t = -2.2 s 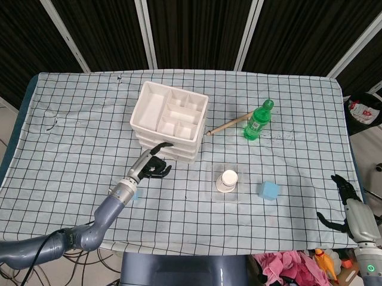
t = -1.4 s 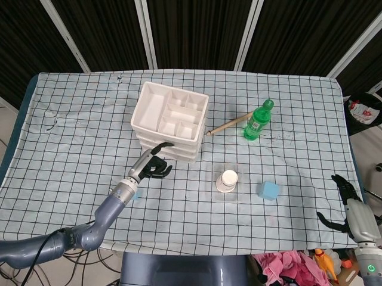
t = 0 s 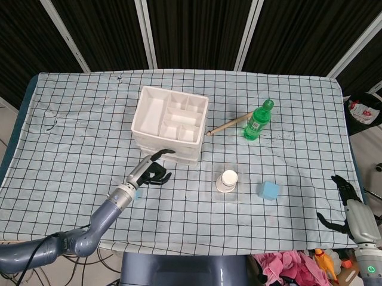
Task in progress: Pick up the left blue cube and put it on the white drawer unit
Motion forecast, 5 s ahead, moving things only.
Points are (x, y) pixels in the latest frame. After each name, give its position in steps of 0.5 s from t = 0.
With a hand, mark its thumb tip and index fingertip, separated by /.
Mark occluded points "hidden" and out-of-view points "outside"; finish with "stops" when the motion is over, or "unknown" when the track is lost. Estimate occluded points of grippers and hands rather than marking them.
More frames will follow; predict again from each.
white drawer unit: (170, 125) (171, 128) (171, 132) (172, 135) (172, 135) (172, 135) (172, 135) (172, 135) (172, 136) (170, 137) (169, 139)
clear plastic drawer: (169, 133) (170, 136) (171, 141) (171, 146) (171, 147) (171, 147) (171, 147) (171, 147) (170, 148) (169, 153) (168, 160)
left robot hand: (171, 173)/(175, 152) (171, 177)/(176, 155) (172, 182)/(177, 161) (170, 188)/(177, 166) (167, 193)/(174, 169) (155, 193)/(165, 167) (143, 187)/(155, 161) (140, 179)/(151, 153) (142, 178)/(152, 158) (143, 185)/(152, 170) (143, 195)/(154, 170)

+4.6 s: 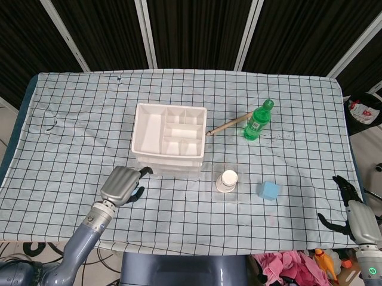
small blue cube: (132, 194) (132, 194) (132, 194) (132, 194) (132, 194) (132, 194) (132, 194) (131, 194) (133, 193) (142, 191) (143, 193)
white drawer unit: (169, 138) (169, 139) (169, 139) (169, 139) (169, 139) (169, 139) (169, 139) (169, 139) (169, 139) (175, 138) (177, 140)
clear plastic drawer: (168, 155) (168, 161) (168, 164) (168, 164) (168, 164) (168, 164) (168, 164) (168, 164) (169, 164) (177, 162) (181, 164)
left robot hand: (143, 188)/(152, 173) (143, 196)/(154, 169) (141, 201)/(154, 167) (119, 201)/(130, 168) (92, 201)/(99, 172) (99, 203)/(106, 179) (116, 202)/(121, 183) (127, 200)/(131, 186) (128, 198)/(133, 186) (136, 195)/(143, 183) (137, 197)/(145, 185)

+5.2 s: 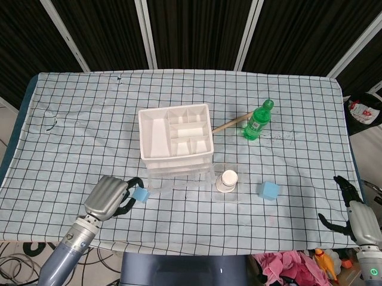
small blue cube: (141, 195) (144, 194) (159, 182) (164, 176) (163, 177) (163, 177) (163, 177) (163, 176) (161, 172) (159, 168) (159, 166)
clear plastic drawer: (180, 165) (180, 165) (180, 165) (180, 165) (180, 165) (180, 165) (180, 165) (179, 164) (178, 161) (177, 158) (177, 156)
left robot hand: (134, 199)/(143, 187) (137, 199)/(146, 186) (152, 186)/(161, 174) (158, 181)/(165, 168) (159, 185)/(166, 164) (168, 194)/(172, 191) (174, 212)/(177, 211) (174, 214)/(177, 213) (171, 209)/(174, 208) (174, 203)/(177, 201) (180, 200)/(182, 198)

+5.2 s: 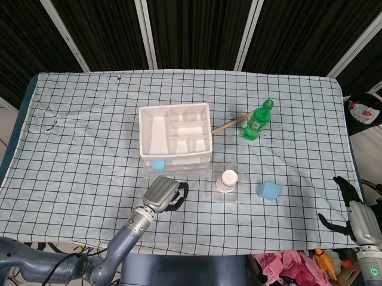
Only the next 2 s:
clear plastic drawer: (177, 155) (177, 149) (175, 143) (173, 141) (173, 141)
left robot hand: (183, 198)/(185, 197) (178, 188)/(181, 185) (174, 179)/(176, 177) (170, 176)/(172, 174) (166, 176)/(168, 175)

